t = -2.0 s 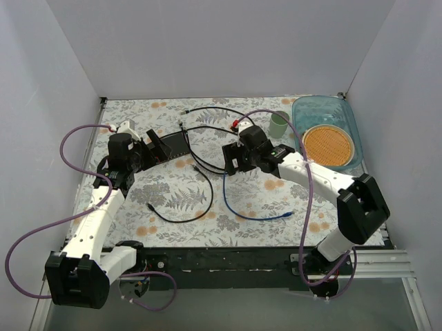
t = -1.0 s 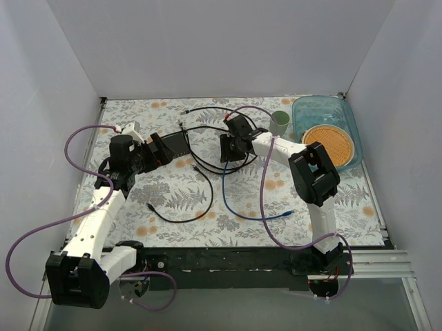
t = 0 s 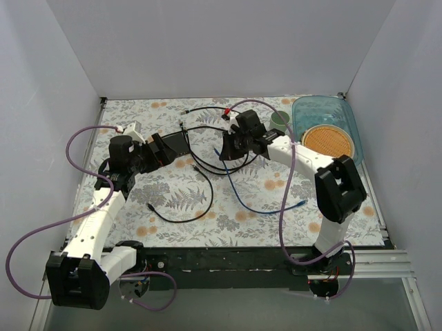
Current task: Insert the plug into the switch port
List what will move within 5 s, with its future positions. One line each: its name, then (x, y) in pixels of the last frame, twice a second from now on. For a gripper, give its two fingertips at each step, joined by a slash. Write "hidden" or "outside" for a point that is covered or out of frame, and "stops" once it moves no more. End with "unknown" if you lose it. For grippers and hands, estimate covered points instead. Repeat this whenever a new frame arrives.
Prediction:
blue ethernet cable: (249, 208) (246, 212) (242, 208) (243, 211) (241, 210) (235, 208) (231, 204) (229, 202) (227, 201) (228, 203) (236, 204)
robot's left gripper: (158, 160)/(177, 152) (181, 156)/(194, 149) (197, 161)/(208, 156) (203, 157)/(207, 155) (207, 155)/(208, 155) (205, 154)/(206, 153) (206, 149)/(207, 149) (206, 148)/(207, 149) (205, 148)/(207, 149) (205, 149)/(207, 149) (172, 141)/(190, 129)
robot's right gripper: (220, 159)/(220, 159) (212, 171)/(212, 171) (210, 166)/(210, 166) (211, 170)/(211, 170) (209, 169)/(209, 169) (207, 165)/(212, 160) (204, 164)/(206, 159) (203, 163)/(205, 160) (202, 164)/(204, 162) (203, 162)/(203, 162) (211, 160)/(211, 160)

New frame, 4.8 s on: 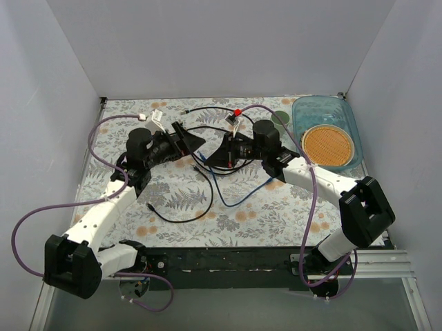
black network switch box: (169, 148) (169, 148) (169, 152) (169, 162) (168, 172) (169, 177) (172, 180) (175, 182) stops
blue ethernet cable: (228, 205) (247, 201) (259, 199) (258, 201) (257, 203) (256, 206) (255, 209) (254, 212) (253, 212) (248, 213) (243, 213)
robot's left gripper: (189, 146)/(204, 139) (165, 136)/(184, 124) (164, 131)/(184, 124) (163, 141)/(181, 138) (164, 154)/(179, 150) (156, 160)/(177, 153) (151, 171)/(172, 164) (157, 182)/(177, 173) (149, 179)/(168, 168) (152, 179)/(168, 166) (156, 184)/(171, 172)
robot's right gripper: (205, 161)/(205, 161) (223, 157)/(223, 157) (229, 159)/(229, 159) (230, 161)/(230, 161) (225, 166)/(225, 166) (213, 179)/(213, 179) (208, 184)/(208, 184) (204, 191)/(204, 191) (202, 194)/(202, 194) (198, 199)/(198, 199) (195, 202)/(195, 202)

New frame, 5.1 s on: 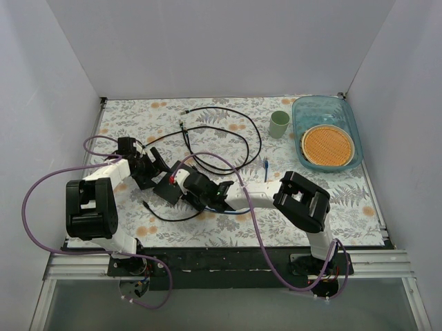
black network switch box: (175, 183) (175, 183) (175, 183) (175, 183) (175, 182) (175, 181) (176, 180) (177, 179) stops
robot's left gripper: (156, 184)/(171, 171) (157, 184)/(172, 172) (157, 184)/(172, 172) (157, 183)/(172, 171) (158, 183)/(173, 172) (160, 183)/(174, 171) (159, 182)/(173, 171) (162, 181)/(176, 172) (166, 179)/(180, 172) stops
robot's right gripper: (192, 202)/(192, 202) (190, 200)/(190, 200) (190, 200)/(190, 200) (189, 201)/(189, 201) (189, 199)/(189, 199) (189, 197)/(189, 197) (189, 196)/(189, 196) (190, 195)/(190, 195) (191, 194)/(191, 194) stops

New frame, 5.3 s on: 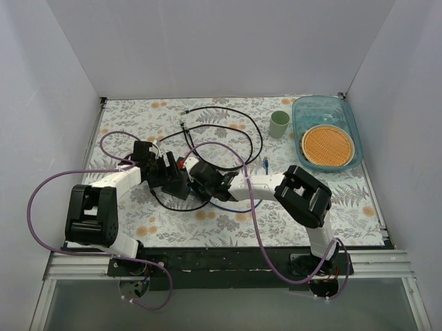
black network switch box: (180, 179) (178, 190) (180, 191) (182, 191) stops
blue ethernet cable: (244, 212) (244, 210) (247, 210) (250, 209) (250, 209) (250, 209) (250, 209) (250, 209) (252, 205) (254, 201) (254, 201)
short black ethernet cable: (200, 207) (202, 210) (205, 209) (206, 208) (206, 208) (206, 208) (206, 208) (202, 209) (227, 187) (261, 158) (252, 174)
robot's left gripper: (167, 185)/(183, 179) (166, 195)/(185, 185) (159, 177)/(178, 165) (157, 163)/(176, 151) (157, 160)/(177, 149) (160, 165)/(179, 154) (162, 167)/(181, 155) (162, 169)/(181, 158) (162, 173)/(181, 161) (162, 172)/(181, 161) (166, 166)/(183, 156)
robot's right gripper: (197, 194)/(197, 194) (190, 204)/(197, 196) (189, 188)/(200, 174) (212, 144)/(228, 136) (206, 157)/(217, 150) (202, 165)/(209, 161) (203, 170)/(208, 166) (198, 165)/(198, 165) (221, 143)/(221, 143) (271, 93)/(271, 93) (252, 116)/(252, 116)

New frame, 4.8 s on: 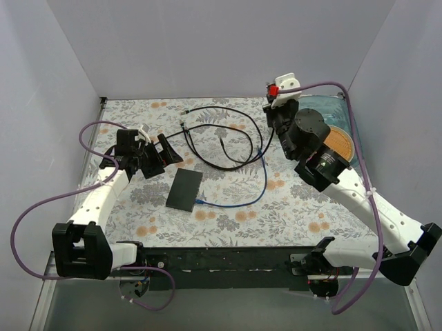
short black ethernet cable: (261, 154) (234, 213) (225, 219) (222, 220) (220, 220) (221, 220) (221, 219) (230, 207) (252, 185) (254, 190) (257, 195)
robot's left gripper: (164, 170)/(182, 159) (175, 169)/(188, 159) (185, 173)/(195, 164) (193, 173)/(201, 166) (199, 169)/(201, 168) (199, 169)/(201, 168) (199, 168)/(201, 167) (191, 162)/(202, 155) (195, 146)/(203, 145) (199, 144)/(204, 147) (206, 148)/(211, 151)
robot's right gripper: (270, 94)/(270, 94) (228, 167)/(228, 167) (212, 172)/(212, 172) (206, 173)/(206, 173) (202, 176)/(202, 176) (201, 178)/(203, 175) (203, 175)/(203, 175) (218, 160)/(218, 160) (216, 147)/(216, 147) (217, 157)/(217, 157) (216, 157)/(216, 157)

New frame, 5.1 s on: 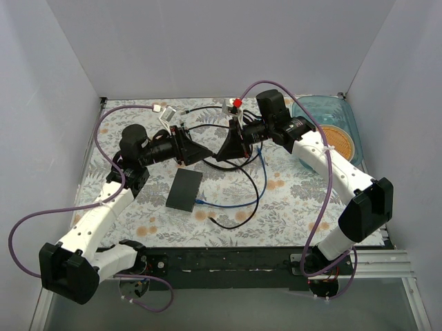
short black ethernet cable: (258, 196) (262, 189) (267, 180) (267, 179) (267, 179) (266, 178) (263, 180) (260, 182) (261, 184) (262, 196) (260, 212)
robot's left gripper: (208, 149)/(212, 151) (214, 150)/(214, 150) (209, 136)/(210, 135) (209, 139)/(210, 138) (209, 139)/(210, 138) (209, 139)/(210, 138) (210, 139)/(211, 139) (209, 138)/(210, 137) (196, 141)/(208, 131) (173, 157)/(187, 146) (167, 184)/(180, 174)
robot's right gripper: (216, 157)/(216, 157) (216, 156)/(216, 156) (212, 151)/(222, 130) (211, 145)/(223, 127) (214, 142)/(222, 129) (213, 144)/(219, 133) (214, 146)/(217, 142) (216, 142)/(216, 142) (220, 147)/(220, 147) (220, 162)/(220, 162) (216, 185)/(216, 185)

